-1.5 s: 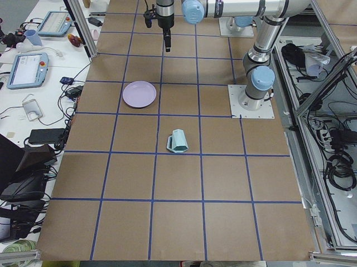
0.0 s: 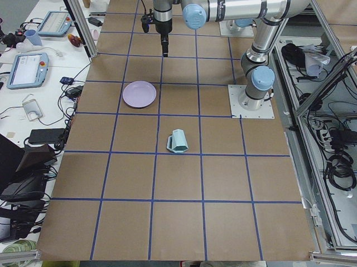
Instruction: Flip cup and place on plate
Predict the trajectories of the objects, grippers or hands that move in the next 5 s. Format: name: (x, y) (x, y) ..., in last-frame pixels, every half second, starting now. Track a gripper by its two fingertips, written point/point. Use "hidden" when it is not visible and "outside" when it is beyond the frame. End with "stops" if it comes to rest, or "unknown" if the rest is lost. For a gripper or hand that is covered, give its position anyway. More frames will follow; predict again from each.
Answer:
black robot gripper: (166, 57)/(166, 54) (168, 82)/(170, 78) (171, 106)/(174, 102) (176, 131)/(177, 125) (176, 145)/(177, 139) (174, 154)/(176, 147) (174, 155)/(176, 148) (175, 153)/(176, 146) (175, 151)/(176, 145) (176, 149)/(176, 145) (174, 146)/(175, 143)

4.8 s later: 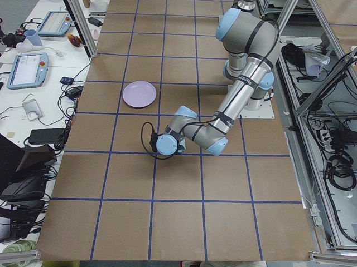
mint green faceted cup: (176, 142) (172, 140) (163, 133) (146, 114) (131, 97) (133, 90) (134, 85) (137, 87) (139, 90) stops
black robot gripper: (176, 147)/(176, 145) (171, 144)/(171, 141) (163, 134)/(163, 131) (147, 111)/(147, 108) (133, 89)/(133, 87) (135, 83)/(135, 81) (137, 78)/(136, 76) (139, 80)/(138, 78) (141, 82)/(141, 79) (144, 74)/(144, 71) (148, 65)/(148, 62)

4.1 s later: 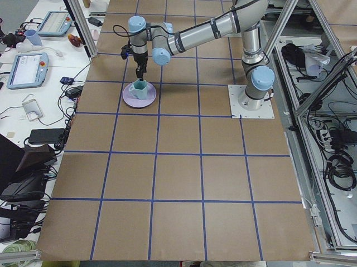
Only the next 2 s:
black robot gripper: (142, 81)/(141, 77) (145, 71)/(145, 68) (150, 63)/(150, 60) (156, 56)/(155, 54) (157, 56)/(156, 54)

